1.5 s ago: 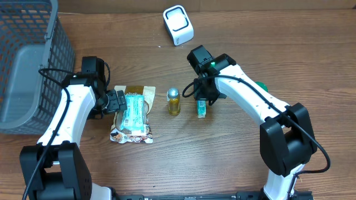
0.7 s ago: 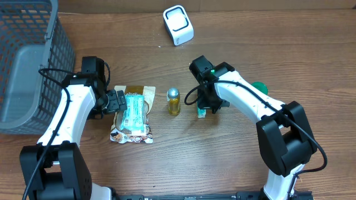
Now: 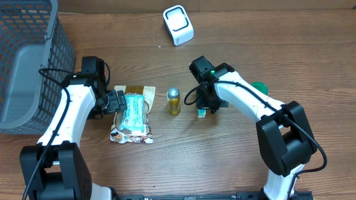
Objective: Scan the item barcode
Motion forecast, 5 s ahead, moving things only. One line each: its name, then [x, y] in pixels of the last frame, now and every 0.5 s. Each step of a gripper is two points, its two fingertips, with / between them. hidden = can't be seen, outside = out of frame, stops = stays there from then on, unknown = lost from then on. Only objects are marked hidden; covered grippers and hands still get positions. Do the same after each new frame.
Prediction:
small teal tissue pack: [201, 108] [197, 108] [192, 108] [190, 108] [191, 108] [193, 108] [197, 95] [201, 63] [196, 32] [190, 12] [184, 10]
robot's right gripper: [210, 106]/[210, 106] [205, 107]/[205, 107] [194, 105]/[204, 105] [194, 104]/[203, 103] [193, 106]/[200, 105] [194, 106]/[195, 106] [202, 98]/[202, 98] [209, 59]/[209, 59] [208, 31]/[208, 31] [201, 14]/[201, 14] [193, 13]/[193, 13]

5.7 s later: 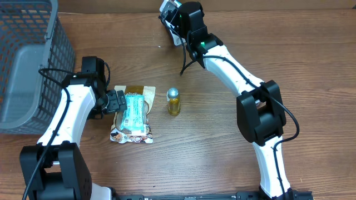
small teal tissue pack: [175, 7] [176, 8] [178, 11] [179, 10] [180, 9] hidden [218, 90] [228, 102] [233, 103] stops
robot's right gripper: [187, 12]/[187, 12] [187, 9]/[187, 9] [189, 16]/[189, 16] [190, 16]/[190, 16] [191, 15]/[191, 15] [210, 47]/[210, 47] [225, 90]/[225, 90] [229, 97]/[229, 97] [228, 96]/[237, 96] [219, 99]/[228, 99] [221, 102]/[230, 102]

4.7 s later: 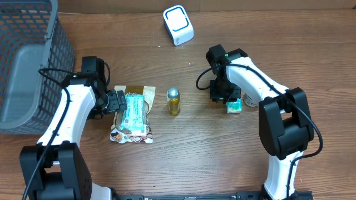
robot's right gripper: [219, 101]/[228, 101] [218, 95]/[227, 95] [194, 77]/[206, 78] [168, 85]/[185, 83] [167, 90]/[187, 89] [167, 93]/[186, 91] [169, 93]/[185, 92] [170, 93]/[185, 92] stops

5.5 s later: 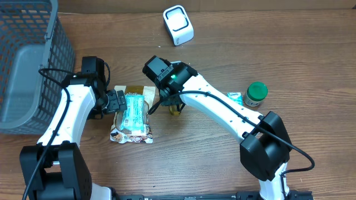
yellow bottle with silver cap: [175, 102] [190, 100] [195, 99] [194, 98] [193, 98] [192, 96] [190, 100] [191, 104] [192, 108] [194, 111] [193, 113]
robot's right gripper: [175, 96]/[184, 95] [194, 92]/[202, 92] [192, 92]/[206, 91] [192, 92]/[204, 91] [194, 92]/[202, 91] [194, 89]/[202, 89] [190, 92]/[198, 91] [201, 94]/[206, 94] [201, 95]/[204, 94] [200, 100]/[203, 100] [199, 101]/[202, 101]

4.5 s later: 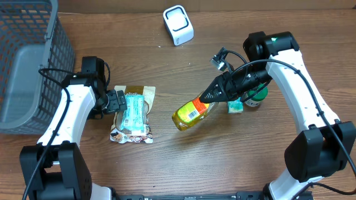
yellow bottle with silver cap: [194, 111] [193, 113] [192, 112] [192, 111] [194, 106] [195, 100] [196, 99] [197, 95] [198, 97] [192, 61] hidden
robot's right gripper: [200, 100]/[203, 100] [199, 101]/[202, 101] [198, 100]/[201, 100] [197, 99]/[200, 99] [198, 96]/[201, 95] [196, 93]/[203, 91] [198, 92]/[205, 91] [199, 90]/[207, 89] [200, 94]/[208, 93] [194, 57]/[202, 54] [183, 22]/[190, 15]

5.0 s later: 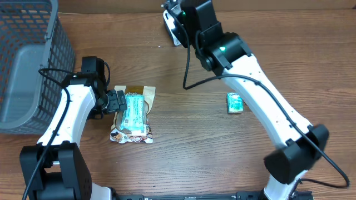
yellow bottle with silver cap: hidden hidden [173, 6] [174, 5] [177, 6] [180, 8] hidden [223, 73] [231, 78] stops
robot's right gripper: [183, 22]/[190, 15] [177, 21]/[180, 14] [177, 16]/[179, 9] [180, 8]/[183, 2] [179, 13]/[183, 7] [182, 12]/[187, 7] [200, 17]/[207, 13] [224, 66]/[232, 65] [233, 72]/[241, 72] [230, 74]/[244, 74] [227, 68]/[245, 68]

